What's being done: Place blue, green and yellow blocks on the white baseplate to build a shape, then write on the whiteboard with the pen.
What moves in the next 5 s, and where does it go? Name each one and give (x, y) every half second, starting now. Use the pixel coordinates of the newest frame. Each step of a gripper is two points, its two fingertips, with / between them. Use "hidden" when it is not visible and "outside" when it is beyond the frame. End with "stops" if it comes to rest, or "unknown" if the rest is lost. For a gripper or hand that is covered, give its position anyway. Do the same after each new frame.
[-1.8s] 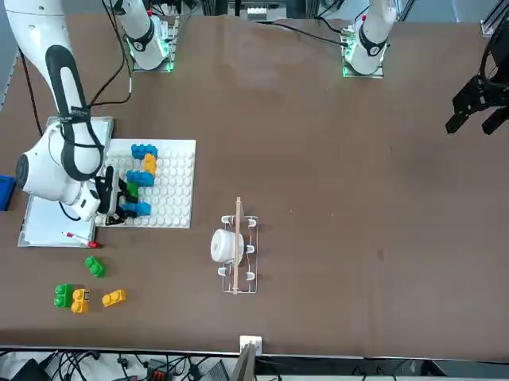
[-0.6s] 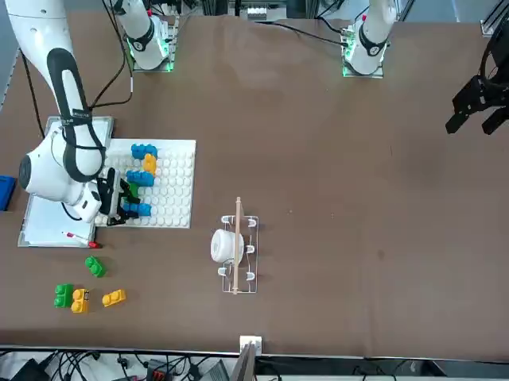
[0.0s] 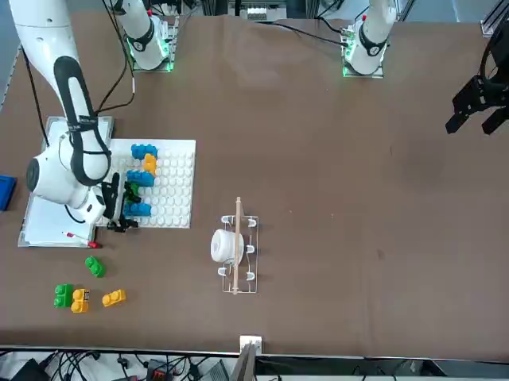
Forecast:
left gripper: (140, 199)/(137, 225) (139, 202)/(134, 230) (118, 207)/(109, 236) (96, 214)/(88, 242) (83, 215)/(78, 243) (90, 216)/(86, 244) (87, 218)/(84, 246) (87, 221)/(84, 247) (87, 227)/(84, 246) (86, 236)/(84, 245) (86, 236)/(84, 245)

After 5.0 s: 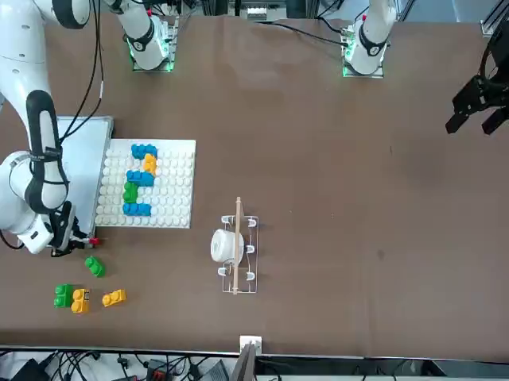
white marker pen with red cap: (82, 240) (74, 230) (67, 194) (63, 164) (61, 152) (63, 152) (62, 153) (67, 156) (73, 162) (79, 173) (78, 186)
left gripper: (86, 236)/(84, 245) (76, 225)/(74, 235) (73, 187)/(71, 198) (68, 160)/(67, 171) (67, 148)/(66, 159) (70, 148)/(68, 158) (68, 149)/(65, 160) (72, 152)/(70, 161) (78, 157)/(75, 167) (84, 169)/(81, 179) (83, 182)/(80, 191)

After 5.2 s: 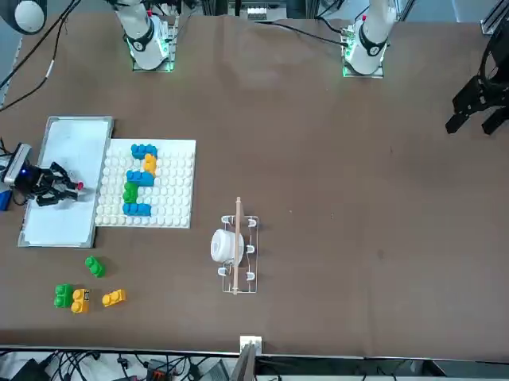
white marker pen with red cap: (76, 190) (68, 187) (66, 189) (72, 198) (77, 207) (70, 210) (50, 207) (65, 224) (80, 241) stops
left gripper: (80, 187)/(77, 196) (72, 183)/(69, 192) (71, 186)/(68, 195) (76, 195)/(74, 205) (82, 205)/(79, 214) (75, 207)/(72, 217) (54, 203)/(51, 214) (68, 220)/(65, 231) (82, 236)/(80, 247) stops

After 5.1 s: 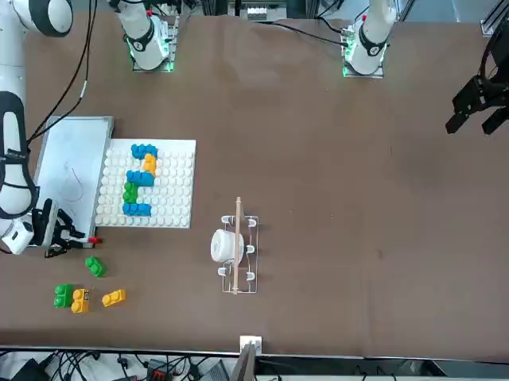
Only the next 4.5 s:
white marker pen with red cap: (82, 239) (82, 229) (81, 223) stops
left gripper: (84, 235)/(82, 245) (85, 224)/(82, 235) (85, 215)/(82, 231) (79, 204)/(72, 227) (68, 187)/(57, 215) (58, 170)/(41, 202) (57, 159)/(36, 187) (66, 154)/(41, 169) (76, 148)/(45, 152) (80, 145)/(48, 143)

